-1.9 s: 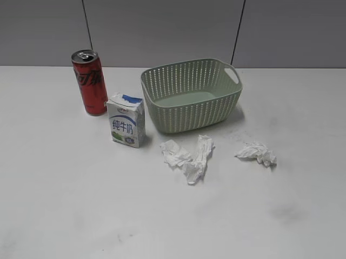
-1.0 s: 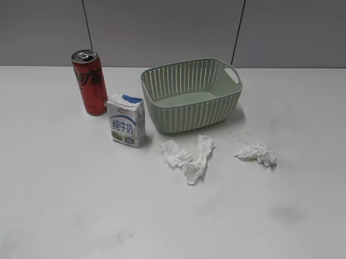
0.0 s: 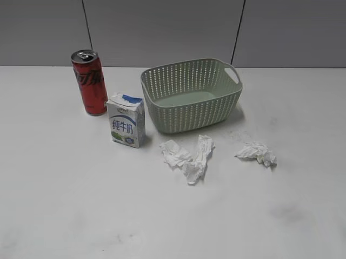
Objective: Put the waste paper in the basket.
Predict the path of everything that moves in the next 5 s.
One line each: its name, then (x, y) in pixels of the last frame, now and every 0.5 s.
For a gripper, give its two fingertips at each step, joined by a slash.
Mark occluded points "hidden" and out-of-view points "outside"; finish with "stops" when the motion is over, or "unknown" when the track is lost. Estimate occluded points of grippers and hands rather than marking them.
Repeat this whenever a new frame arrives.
crumpled white tissue wad: (257, 154) (257, 154) (257, 154) (256, 150) (256, 99) (203, 26) (184, 99) stops
long crumpled white tissue: (199, 160) (199, 160) (199, 160) (199, 160) (199, 160) (199, 160) (199, 160) (199, 160) (199, 159) (201, 158) (205, 155)
robot's right gripper: outside (294, 142)/(316, 129) (250, 157)/(268, 144) (251, 158)/(257, 153) (252, 108)/(254, 107) (200, 28)/(203, 27) (180, 75)/(202, 66) (221, 87)/(243, 80) (213, 146)/(238, 143) (190, 170)/(214, 165) (195, 167)/(205, 165)

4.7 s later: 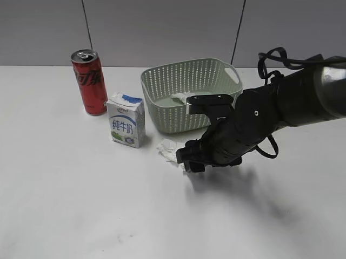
long crumpled white tissue: (201, 158) (208, 154) (215, 151) (217, 151) (217, 151) (220, 150) (222, 123) (197, 23) (194, 94) (186, 100) (186, 100)
robot's right gripper: (188, 167)/(210, 163) (194, 171)/(215, 167) (183, 139)/(210, 136) (190, 145)/(210, 127) (195, 153)/(212, 135) (196, 162)/(206, 151) (206, 138)/(207, 137) (184, 5)/(185, 5) (163, 66)/(187, 54) (179, 61)/(203, 49) (171, 150)/(190, 134)

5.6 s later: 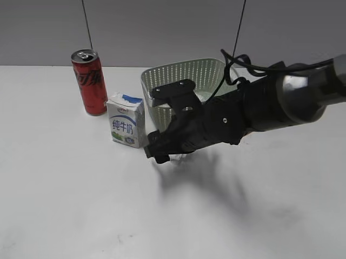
small crumpled white tissue: (174, 149) (174, 148) (180, 113) (187, 77) (194, 42) (190, 64) (187, 85) (186, 96) stops
robot's right gripper: (151, 151)/(177, 139) (154, 162)/(177, 150) (173, 158)/(173, 157) (169, 67)/(169, 67) (191, 49)/(194, 48) (185, 73)/(211, 64) (268, 58)/(297, 52) (325, 87)/outside outside outside outside

